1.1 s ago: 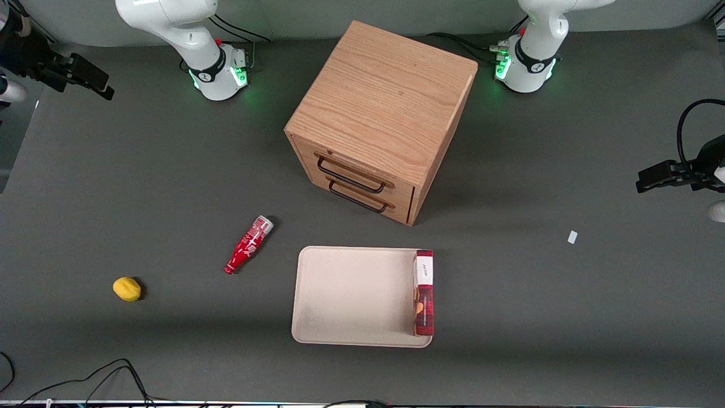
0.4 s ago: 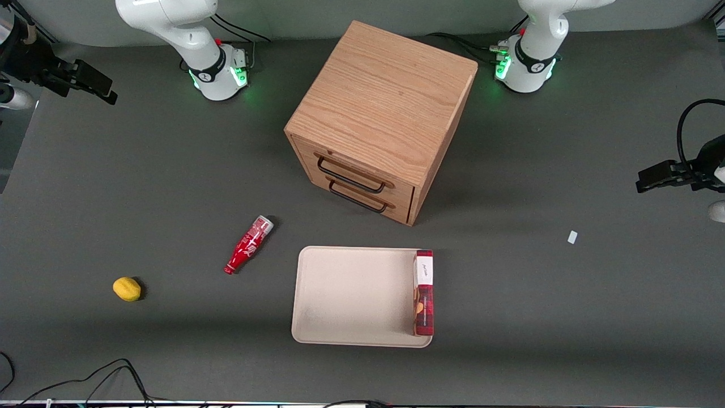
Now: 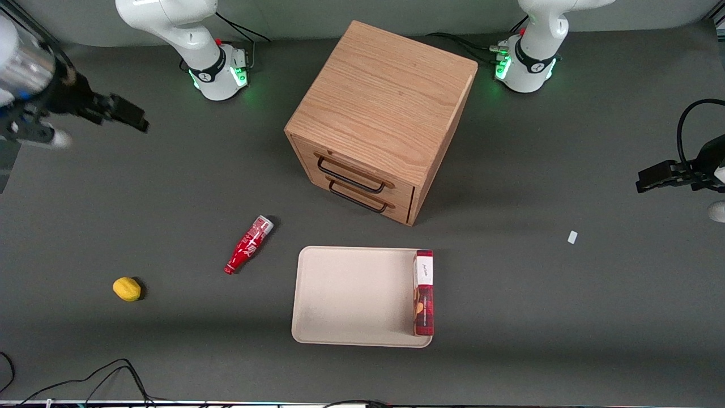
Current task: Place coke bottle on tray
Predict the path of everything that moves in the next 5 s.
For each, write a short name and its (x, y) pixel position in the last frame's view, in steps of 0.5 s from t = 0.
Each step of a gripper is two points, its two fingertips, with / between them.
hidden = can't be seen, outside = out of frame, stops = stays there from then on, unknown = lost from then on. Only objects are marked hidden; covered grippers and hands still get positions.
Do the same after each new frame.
red coke bottle: (249, 244) (249, 244) (249, 244) (249, 244) (248, 244) (231, 243) (201, 239) (272, 279) (296, 294) (304, 296) (313, 297)
gripper: (102, 119)/(144, 126) (191, 199)/(221, 218) (229, 227)/(251, 247) (238, 234)/(258, 253) (249, 238)/(260, 249) (226, 235)/(241, 245) (196, 233)/(218, 235) (270, 275)/(290, 275) (299, 291)/(316, 292) (300, 293)/(317, 295) (298, 290)/(326, 292)

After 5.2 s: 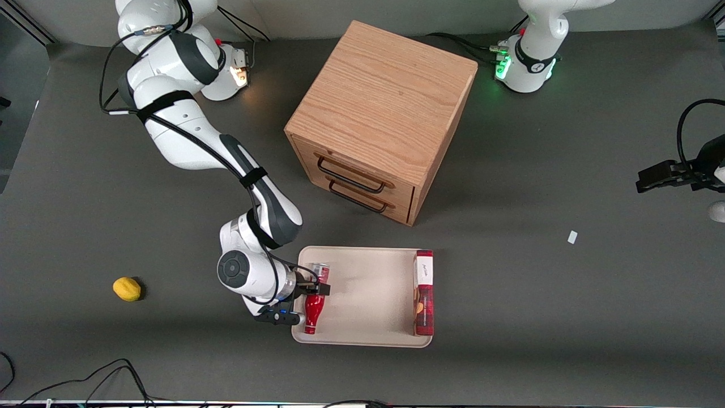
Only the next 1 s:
gripper: (298, 290)/(326, 293) (280, 292)/(313, 293) (159, 211)/(202, 217)

